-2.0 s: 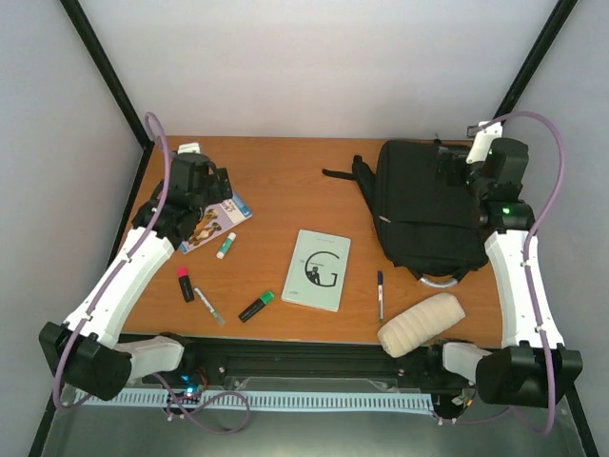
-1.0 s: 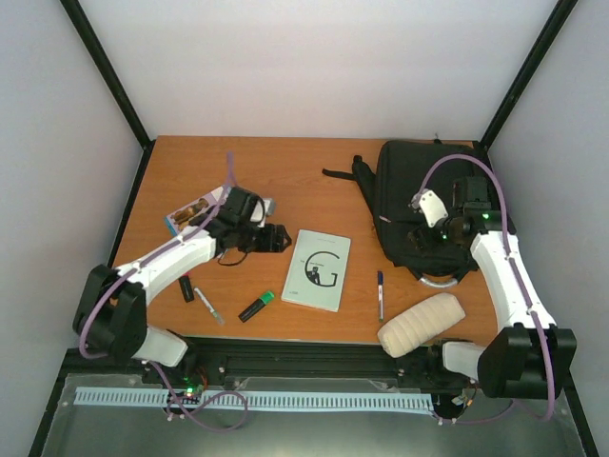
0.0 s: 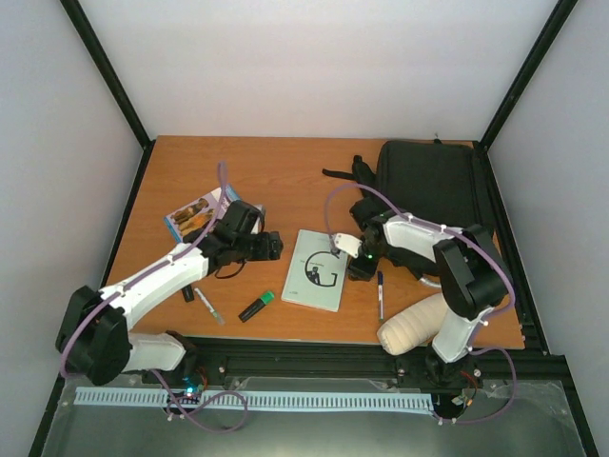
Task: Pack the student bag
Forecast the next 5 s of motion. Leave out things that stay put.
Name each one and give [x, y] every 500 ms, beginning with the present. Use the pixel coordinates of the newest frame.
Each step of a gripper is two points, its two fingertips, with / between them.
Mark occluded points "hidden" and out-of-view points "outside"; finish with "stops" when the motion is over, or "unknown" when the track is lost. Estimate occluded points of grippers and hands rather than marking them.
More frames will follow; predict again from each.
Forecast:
pale green Gatsby book: [317, 270] [289, 265] [268, 263] stops
black backpack: [431, 208] [431, 208] [431, 208] [431, 208] [431, 208] [420, 207] [374, 205] [361, 205] stops
black highlighter with green cap: [256, 307] [247, 312] [244, 316] stops
white pen with blue cap: [381, 296] [381, 296] [381, 296] [381, 296] [381, 296] [381, 296] [368, 300] stops
robot's left gripper: [256, 247]/[283, 246] [233, 235]/[263, 230] [228, 237]/[258, 230] [258, 243]/[283, 239] [300, 244]/[323, 242] [300, 250]/[322, 250] [295, 251]/[318, 251] [277, 249]/[304, 250] [249, 249]/[278, 247] [238, 255]/[266, 249] [236, 263]/[264, 256]
robot's right gripper: [351, 279]/[357, 264] [314, 272]/[316, 256] [306, 266]/[309, 250] [391, 230]/[403, 216] [460, 220]/[494, 218] [455, 216]/[484, 217] [395, 213]/[420, 206] [401, 210]/[427, 206] [349, 240]/[367, 224] [314, 267]/[325, 254] [295, 265]/[306, 257]

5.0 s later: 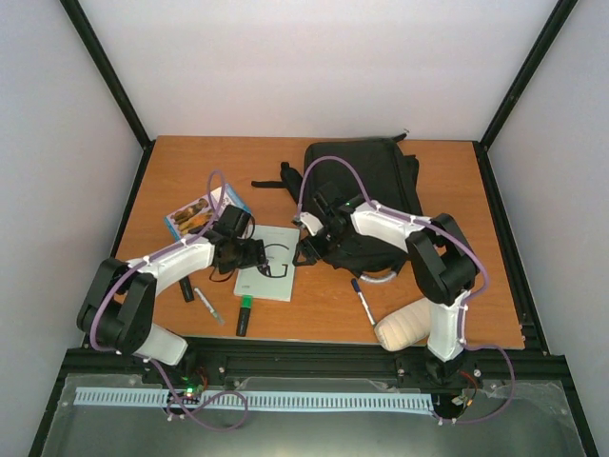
pale green Gatsby book: [267, 263] [275, 261] [283, 261] [287, 255] [290, 250] [291, 247] [290, 247] [288, 247] [287, 248] [293, 199] [305, 170]
black backpack: [361, 205] [362, 204] [364, 201] [367, 198] [369, 196] stops
robot's left gripper: [237, 264]/[264, 257] [251, 267]/[270, 261] [259, 272]/[277, 263] [263, 262]/[278, 248] [268, 257]/[275, 250] [270, 251]/[283, 238] [275, 249]/[287, 236] [278, 246]/[285, 239] [274, 247]/[277, 245] [278, 196]/[281, 195] [285, 172]/[287, 171]
robot's right gripper: [294, 264]/[306, 257] [292, 264]/[304, 258] [298, 258]/[308, 254] [300, 254]/[309, 251] [302, 252]/[312, 248] [304, 251]/[314, 247] [303, 251]/[313, 246] [303, 250]/[314, 246] [301, 256]/[313, 250] [355, 190]/[373, 178] [360, 195]/[374, 179]

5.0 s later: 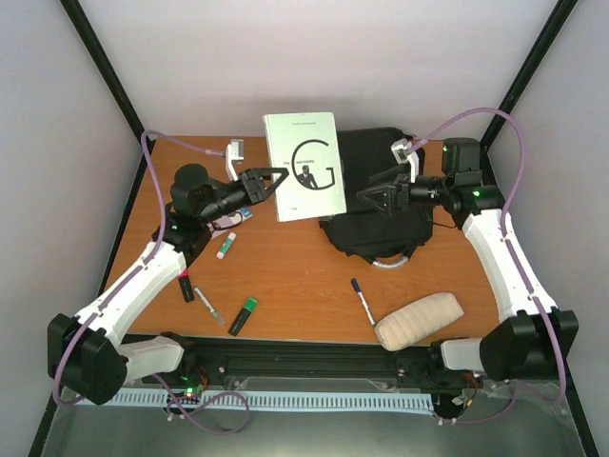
pale green Gatsby book: [305, 168] [313, 171] [321, 174] [326, 179] [331, 187] [332, 190] [331, 193] [332, 189] [365, 187] [402, 192] [408, 194]
robot's left gripper: [286, 173]/[287, 172] [295, 177]/[295, 176] [301, 180]/[301, 179] [304, 177]/[309, 174] [316, 168]/[319, 167] [313, 169]/[314, 169] [311, 169]/[312, 168] [312, 168]/[313, 166] [301, 168]/[314, 161] [298, 184]/[314, 177] [314, 188]/[328, 184]
robot's right gripper: [359, 196]/[370, 181] [338, 203]/[343, 193] [337, 201]/[338, 195] [344, 196]/[344, 195] [348, 205]/[349, 205] [351, 205]/[351, 204] [350, 212]/[353, 210] [351, 212]/[351, 212] [386, 192]/[389, 193] [412, 217]/[417, 216] [415, 216]/[420, 215]

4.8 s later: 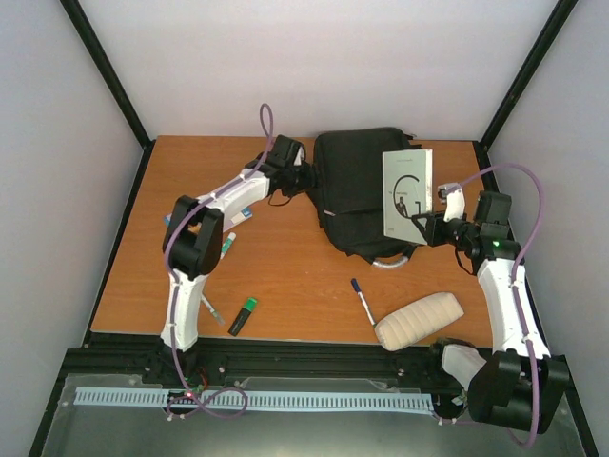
pale green Gatsby book: [407, 195] [409, 193] [410, 193] [409, 193] [409, 193] [407, 194] [403, 195] [401, 197] [401, 197] [394, 196] [382, 221]
black backpack: [371, 193] [369, 193] [350, 194] [311, 194] [300, 193] stops
robot's left gripper: [307, 187]/[323, 181] [315, 193]/[324, 191] [300, 195]/[300, 194] [257, 197]/[258, 197] [234, 185]/[254, 180] [275, 207]/[293, 215] [289, 236]/[304, 253] [287, 234]/[299, 248] [298, 234]/[298, 234] [295, 205]/[295, 205] [294, 201]/[294, 201]
robot's right gripper: [415, 217]/[419, 216] [417, 215]/[422, 214] [417, 215]/[422, 214] [416, 215]/[421, 214] [416, 215]/[421, 214] [415, 216]/[419, 215] [412, 217]/[417, 216] [410, 219]/[415, 218] [410, 219]/[415, 218] [408, 211]/[411, 211] [393, 234]/[395, 236]

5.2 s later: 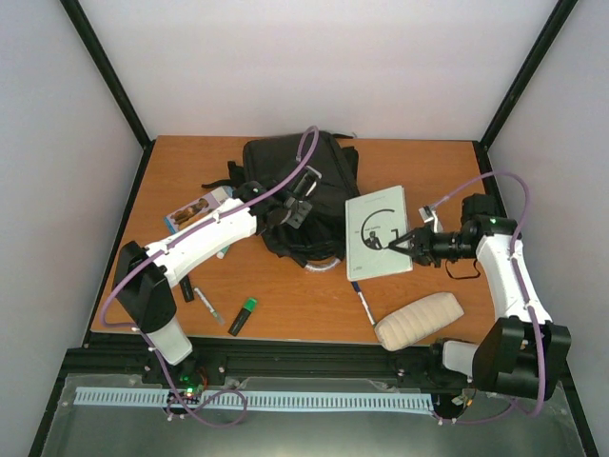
pale green Gatsby book: [378, 234] [376, 251] [366, 268] [344, 258] [335, 245] [327, 239] [325, 237] [328, 237] [326, 240] stops
robot's right gripper: [390, 245]/[393, 248] [389, 260]/[392, 263] [381, 275]/[383, 278] [356, 261]/[359, 264] [348, 250]/[350, 253] [335, 239]/[337, 242] [334, 244]/[341, 248] [342, 247]/[357, 247] [342, 276]/[350, 263] [343, 276]/[344, 258] [342, 277]/[341, 262]

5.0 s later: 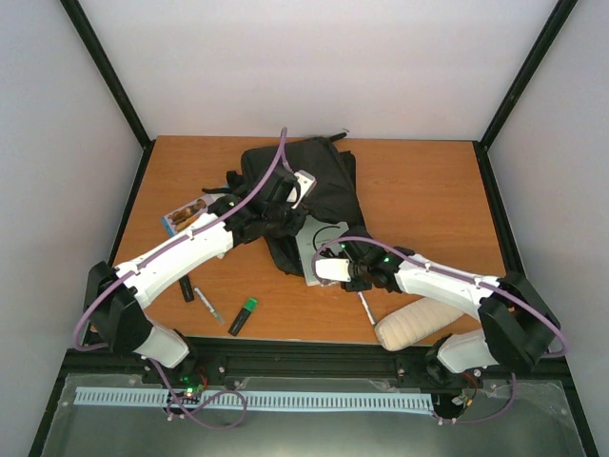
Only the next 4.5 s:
pale green Gatsby book: [325, 243] [320, 232] [311, 218] hidden hidden hidden hidden hidden hidden hidden
black backpack: [304, 206] [304, 206] [304, 206] [304, 206] [304, 205] [306, 203] [309, 202] [311, 201] [316, 201] [335, 200]
robot's left gripper: [302, 209]/[302, 209] [302, 209]/[302, 209] [302, 209]/[302, 209] [301, 208]/[301, 208] [301, 207]/[301, 207] [304, 210]/[304, 210] [322, 242]/[323, 243] [272, 189]/[301, 192] [250, 188]/[279, 178] [279, 178]/[304, 171]
robot's right gripper: [342, 277]/[341, 262] [335, 262]/[334, 257] [325, 246]/[325, 242] [319, 231]/[319, 229] [319, 229]/[319, 226] [333, 257]/[335, 247] [381, 204]/[387, 199] [382, 213]/[392, 206] [380, 214]/[392, 207] [379, 217]/[391, 209]

